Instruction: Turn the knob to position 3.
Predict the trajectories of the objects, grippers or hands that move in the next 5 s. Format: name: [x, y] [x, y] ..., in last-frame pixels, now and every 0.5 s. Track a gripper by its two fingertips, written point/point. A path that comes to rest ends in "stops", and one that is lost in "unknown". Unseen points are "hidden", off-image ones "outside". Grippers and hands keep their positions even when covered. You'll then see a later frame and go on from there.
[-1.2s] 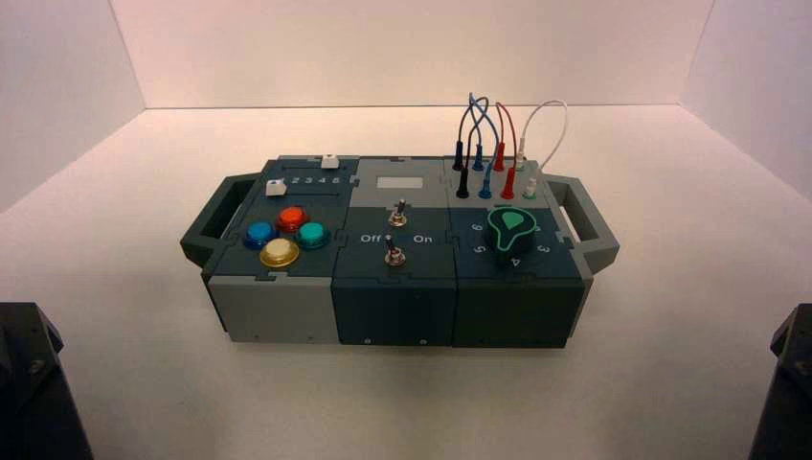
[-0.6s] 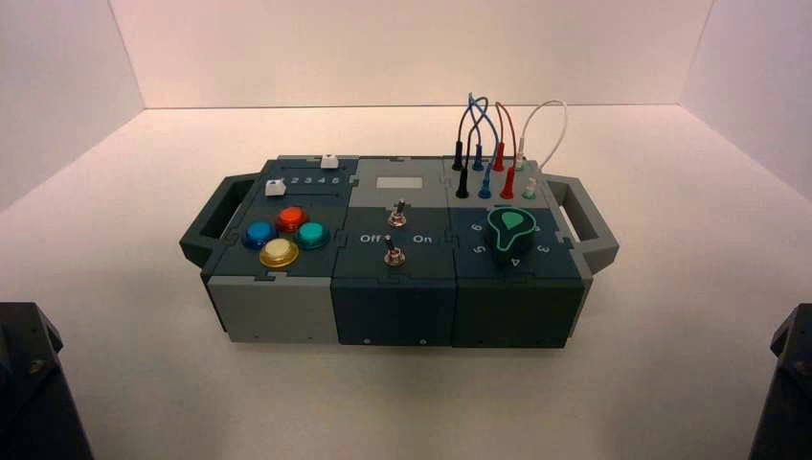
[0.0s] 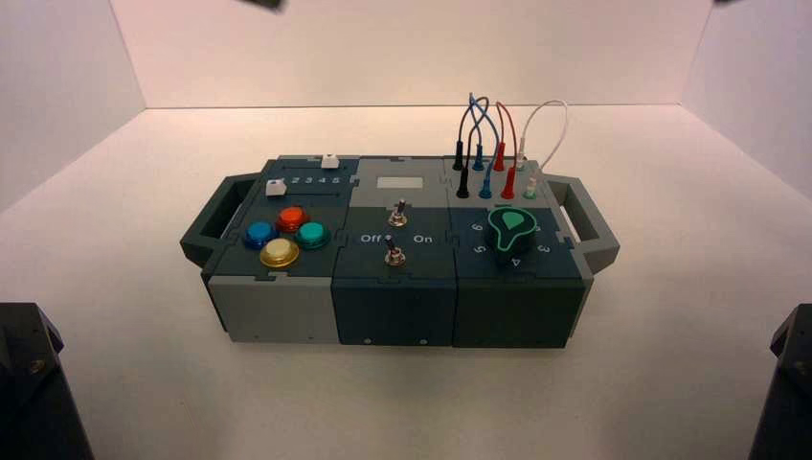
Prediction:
left gripper: [277, 11]/[283, 8] [345, 86]/[352, 82] [404, 157]/[411, 153] [424, 199]/[432, 196] [431, 226]/[439, 224] [449, 237]/[457, 234] [467, 252]/[476, 249] [480, 257]/[488, 254] [492, 258]/[501, 255] [508, 261]/[517, 259] [519, 262]/[528, 260]
right gripper: [713, 1]/[718, 4] [674, 34]/[680, 42] [660, 40]/[666, 49] [657, 38]/[665, 47] [657, 37]/[665, 46] [656, 35]/[664, 44] [655, 33]/[662, 42] [655, 32]/[661, 41] [655, 32]/[661, 41] [656, 31]/[662, 40] [663, 25]/[669, 34]

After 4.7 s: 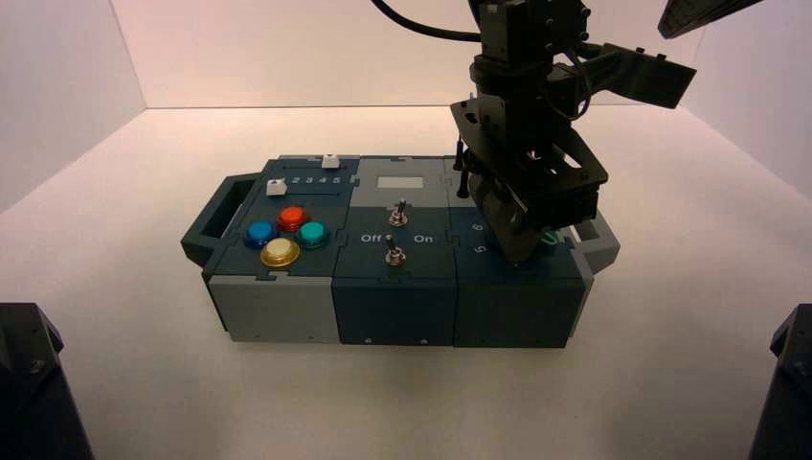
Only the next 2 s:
left gripper: [514, 263]/[523, 260] [523, 262]/[532, 259] [525, 259]/[534, 257] [509, 266]/[518, 263] [478, 229]/[487, 226]
right gripper: [658, 29]/[665, 38] [666, 22]/[672, 30] [666, 22]/[672, 30] [669, 20]/[675, 29] [675, 13]/[681, 22]

